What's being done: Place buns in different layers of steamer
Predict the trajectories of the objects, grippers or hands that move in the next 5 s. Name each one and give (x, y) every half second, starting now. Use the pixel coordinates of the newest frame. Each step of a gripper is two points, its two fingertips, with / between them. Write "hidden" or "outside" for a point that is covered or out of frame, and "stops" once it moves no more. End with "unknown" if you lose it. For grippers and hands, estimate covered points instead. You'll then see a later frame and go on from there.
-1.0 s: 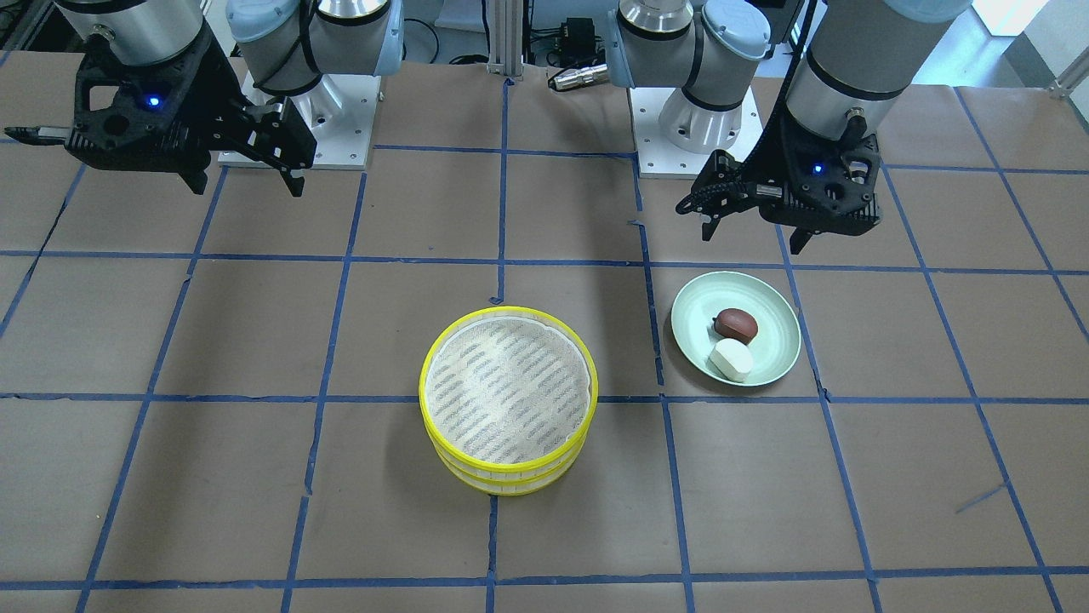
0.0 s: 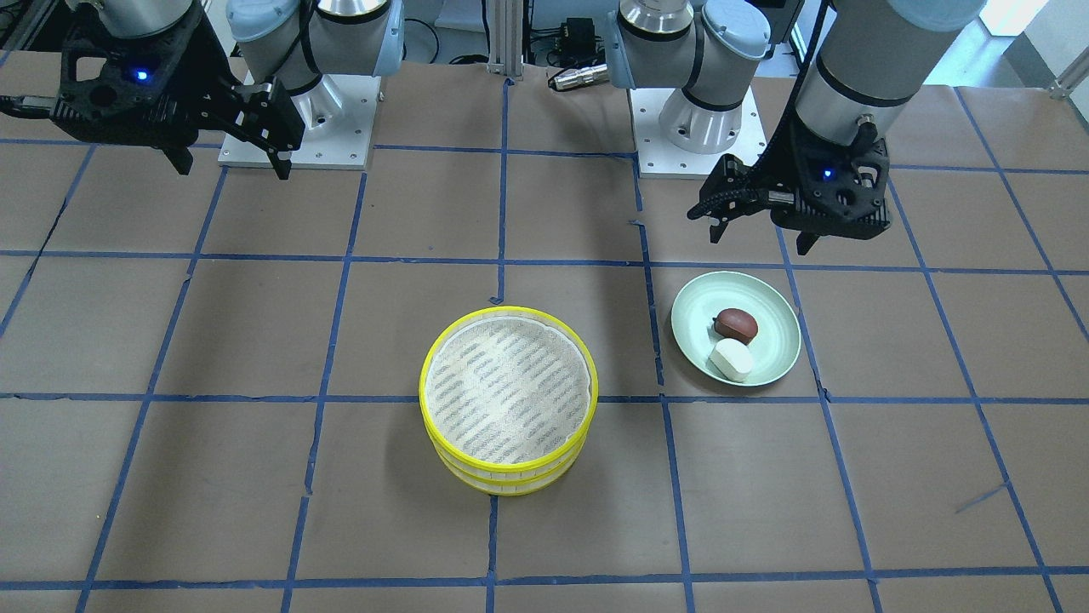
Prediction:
yellow-rimmed steamer layer: (509, 393) (509, 393) (509, 393) (509, 393) (509, 393) (508, 395) (483, 393) (401, 378) (339, 364) (327, 358) (386, 373)
white bun: (732, 358) (732, 358) (732, 358) hidden (727, 337) (739, 348) (749, 356) hidden hidden (539, 390) hidden
pale green plate: (735, 327) (735, 327) (735, 327) (735, 327) (733, 304) (735, 312) stops
robot's left gripper: (811, 254)/(735, 245) (807, 311)/(742, 302) (781, 354)/(722, 346) (769, 375)/(717, 368) (739, 363)/(726, 361) (748, 374)/(746, 374) (754, 383)/(752, 383) (667, 380)/(665, 380) (572, 376)/(569, 376) (560, 380)/(531, 378) (695, 359)/(628, 349)
robot's right gripper: (284, 182)/(196, 177) (337, 283)/(251, 284) (416, 390)/(340, 388) (448, 414)/(382, 412) (442, 414)/(409, 413) (429, 410)/(420, 410) (410, 392)/(404, 392) (295, 382)/(287, 382) (222, 369)/(214, 370) (221, 366)/(213, 367) (256, 367)/(249, 367)

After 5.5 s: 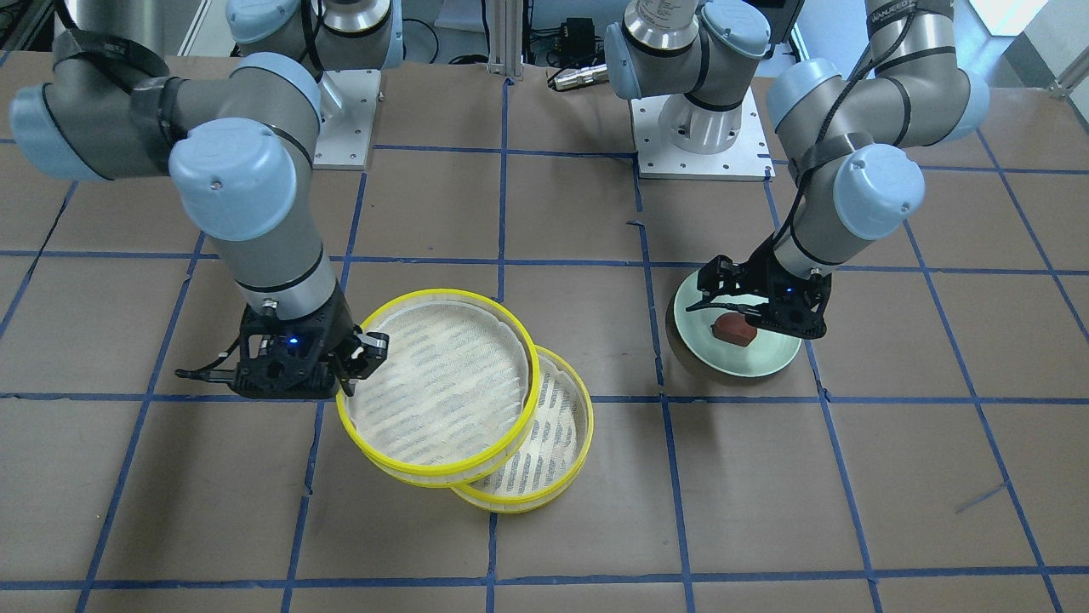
yellow-rimmed steamer layer: (439, 387) (495, 404) (504, 405) stops
brown bun: (733, 329) (733, 329) (727, 328) (719, 327) (703, 331) (651, 350) (598, 370) (558, 389) (572, 404) stops
robot's left gripper: (763, 312)/(706, 300) (767, 309)/(714, 298) (764, 329)/(718, 320) (740, 334)/(730, 332) (704, 318)/(698, 317) (644, 340)/(638, 339) (580, 378)/(573, 377) (572, 383)/(530, 380) (596, 382)/(522, 373) (703, 347)/(625, 337) (786, 256)/(704, 250)
robot's right gripper: (350, 389)/(343, 389) (413, 406)/(407, 406) (422, 407)/(416, 406) (429, 403)/(422, 403) (433, 401)/(424, 401) (437, 400)/(398, 397) (347, 369)/(278, 365) (301, 363)/(222, 357) (297, 324)/(215, 319) (327, 254)/(242, 253) (323, 221)/(234, 221)

